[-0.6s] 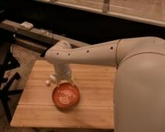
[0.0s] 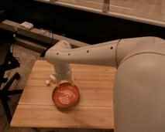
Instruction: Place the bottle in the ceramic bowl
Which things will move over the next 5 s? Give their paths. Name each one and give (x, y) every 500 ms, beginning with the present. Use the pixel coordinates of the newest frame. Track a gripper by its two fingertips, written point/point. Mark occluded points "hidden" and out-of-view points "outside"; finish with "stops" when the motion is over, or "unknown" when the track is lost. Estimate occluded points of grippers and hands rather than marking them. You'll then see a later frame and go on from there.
robot's right gripper: (58, 87)/(74, 85) (58, 87)/(74, 85) (58, 87)/(74, 85) (58, 87)/(74, 85) (58, 87)/(74, 85) (60, 82)/(76, 80) (56, 74)/(70, 71) (47, 73)/(60, 71) (45, 73)/(58, 74) (46, 74)/(59, 75) (49, 75)/(61, 76)

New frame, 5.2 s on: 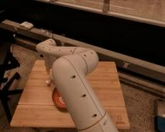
small white pump bottle: (57, 76) (57, 76) (56, 75) (59, 76) (61, 76) (59, 74) (59, 77) (58, 82) (60, 88) (62, 93) hidden
robot's right gripper: (49, 75)/(61, 76) (49, 75)/(61, 75) (49, 77)/(61, 77) (54, 79)/(66, 80) (57, 81)/(67, 82) (59, 78)/(61, 78) (54, 74)/(55, 75) (56, 83)/(57, 83) (60, 89)/(61, 89) (58, 95)/(69, 96) (55, 95)/(73, 98)

